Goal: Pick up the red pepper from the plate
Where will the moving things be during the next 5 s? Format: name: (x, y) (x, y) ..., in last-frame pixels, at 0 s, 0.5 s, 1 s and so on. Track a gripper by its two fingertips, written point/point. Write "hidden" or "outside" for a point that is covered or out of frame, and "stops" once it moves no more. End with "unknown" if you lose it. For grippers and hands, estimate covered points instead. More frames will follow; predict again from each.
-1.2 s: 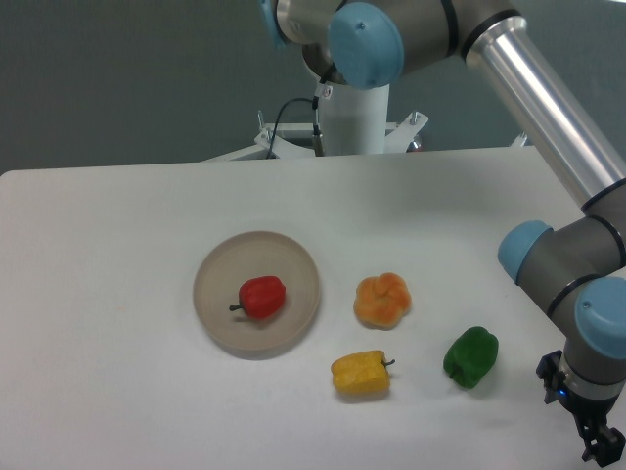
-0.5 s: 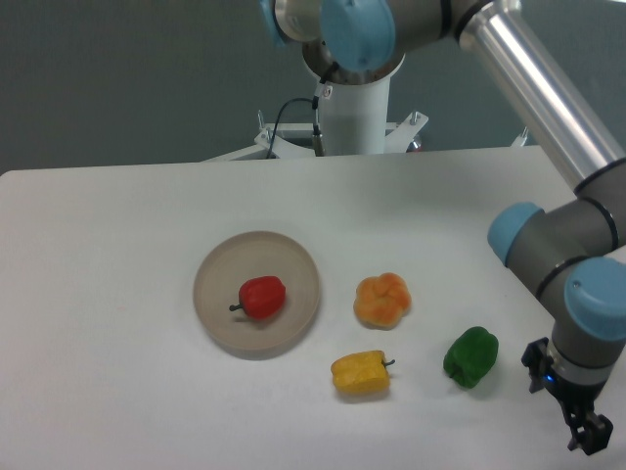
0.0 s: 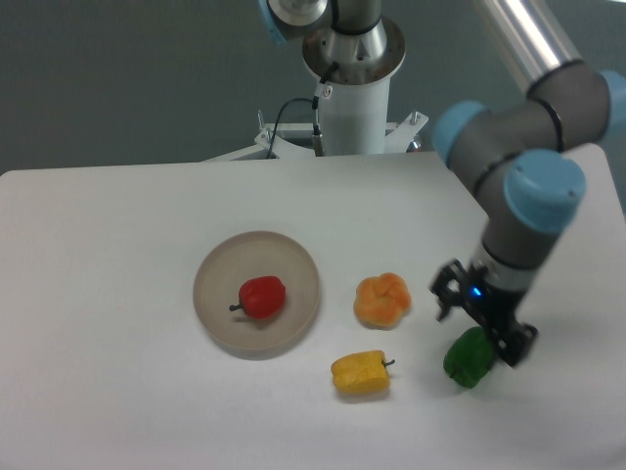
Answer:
red pepper: (261, 297) (261, 297) (261, 297) (261, 297) (261, 297) (261, 297) (261, 297) (261, 297) (260, 297) (319, 311) (394, 329)
black two-finger gripper: (515, 360)/(442, 315) (440, 339)/(380, 296) (365, 318)/(318, 277) (291, 297)/(255, 258) (284, 307)/(248, 269) (280, 309)/(245, 272) (279, 314)/(244, 278) (278, 315)/(244, 280) (276, 314)/(248, 284) (337, 328)/(308, 298) (416, 348)/(383, 315)

